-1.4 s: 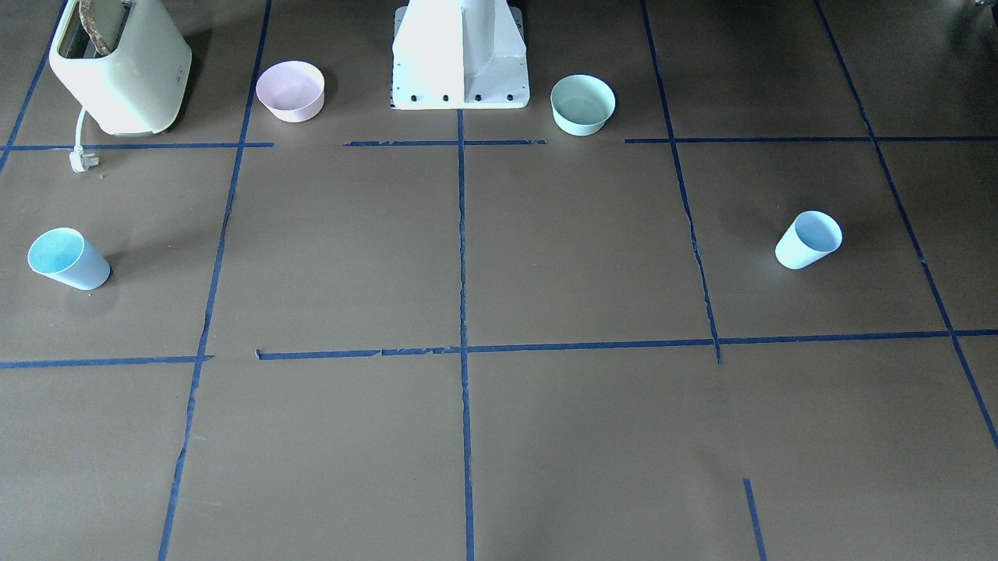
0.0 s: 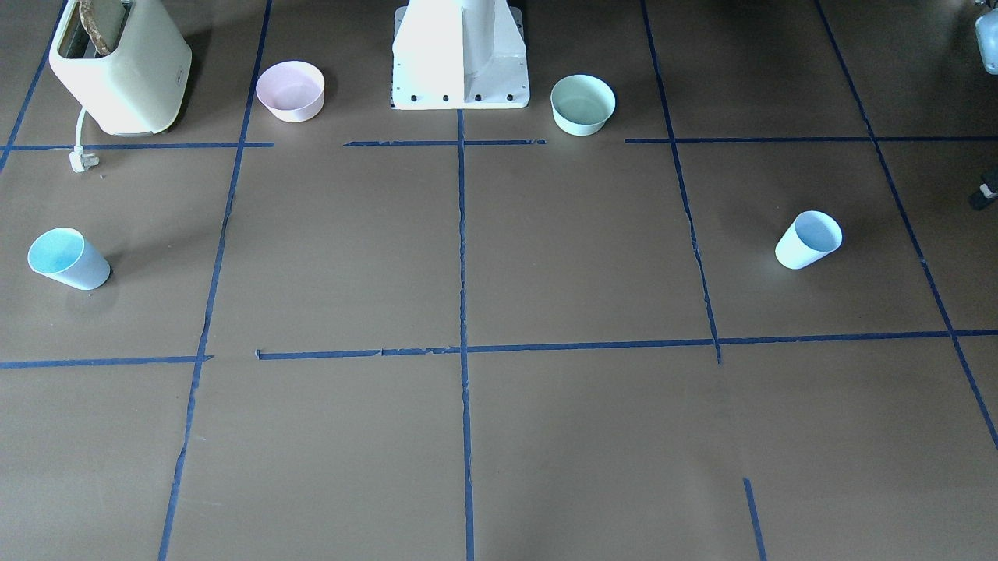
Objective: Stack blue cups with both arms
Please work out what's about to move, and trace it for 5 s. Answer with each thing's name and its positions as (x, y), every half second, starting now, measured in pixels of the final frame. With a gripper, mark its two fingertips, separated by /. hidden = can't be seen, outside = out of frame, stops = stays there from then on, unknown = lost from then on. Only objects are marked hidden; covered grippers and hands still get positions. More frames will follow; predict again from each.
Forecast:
light blue cup: (808, 240) (808, 240) (808, 240) (808, 240) (808, 240) (798, 232) (699, 231) (602, 229) (552, 231) (501, 233) (465, 234)
robot's left gripper: outside/(977, 206) (920, 214)/(874, 218) (879, 223)/(833, 230) (865, 233)/(819, 239) (842, 236)/(813, 239) (816, 232)/(815, 233) (782, 222)/(780, 223) (616, 223)/(614, 224) (512, 220)/(510, 221) (485, 221)/(484, 222) (485, 227)/(484, 227)

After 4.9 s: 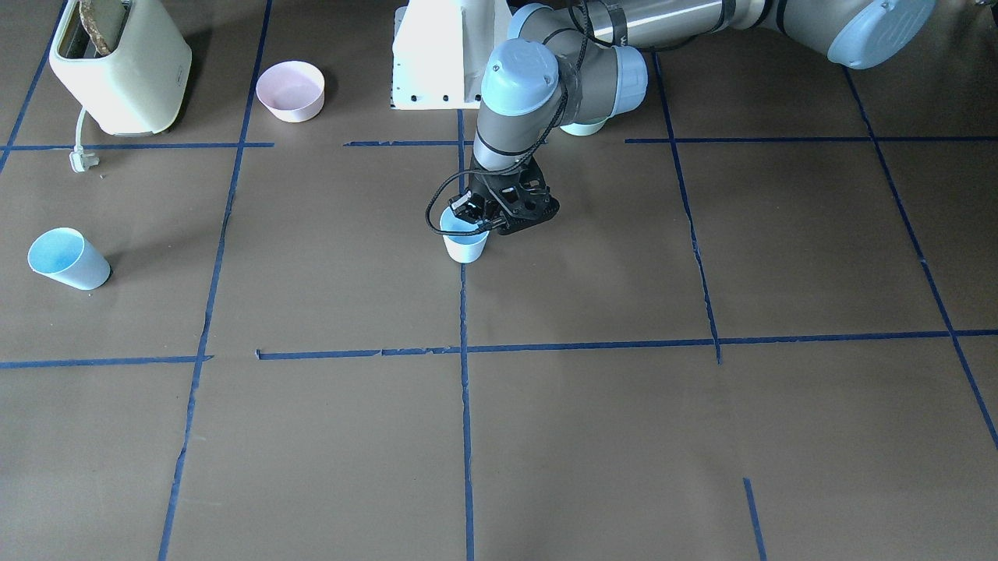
light blue cup: (69, 259) (69, 259) (69, 259) (69, 259) (69, 259) (69, 259) (72, 254) (75, 250) (140, 243) (264, 233) (352, 213)
robot's left gripper: (485, 226)/(483, 227) (495, 215)/(470, 223) (548, 175)/(497, 190) (610, 154)/(557, 168) (668, 143)/(611, 156) (689, 141)/(632, 154) (705, 138)/(649, 151) (728, 134)/(671, 147) (811, 146)/(749, 156) (879, 156)/(811, 160) (901, 161)/(832, 165)
robot's right gripper: outside outside outside (33, 229)/outside (53, 253)/outside (70, 252)/(17, 252) (55, 259)/(38, 259) (62, 251)/(59, 251) (112, 246)/(110, 246) (252, 234)/(250, 235) (375, 199)/(373, 199)

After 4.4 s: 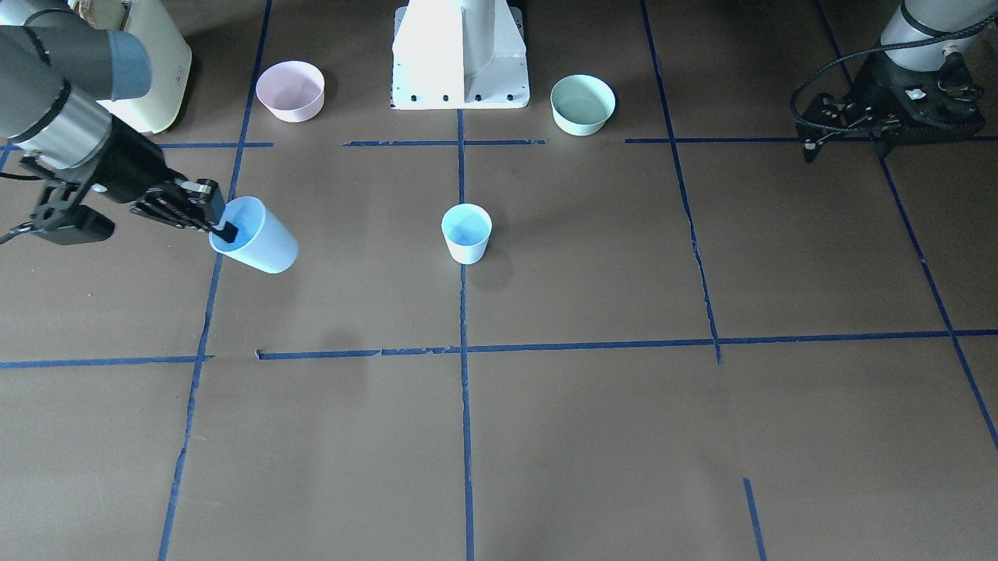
light blue cup: (254, 235) (342, 216) (429, 196) (457, 203) (466, 219) stops
robot's left gripper: (875, 155)/(808, 159) (898, 161)/(829, 165) (941, 165)/(869, 166) (968, 168)/(896, 167) (970, 168)/(898, 167) (977, 169)/(904, 168) outside/(935, 171) outside/(976, 172) outside outside outside
robot's right gripper: (235, 237)/(233, 237) (365, 202)/(362, 202) (431, 192)/(429, 193) (443, 203)/(441, 203) (453, 206)/(437, 206) (462, 194)/(408, 194) (379, 176)/(314, 177) (220, 175)/(148, 183) (12, 203)/outside outside outside

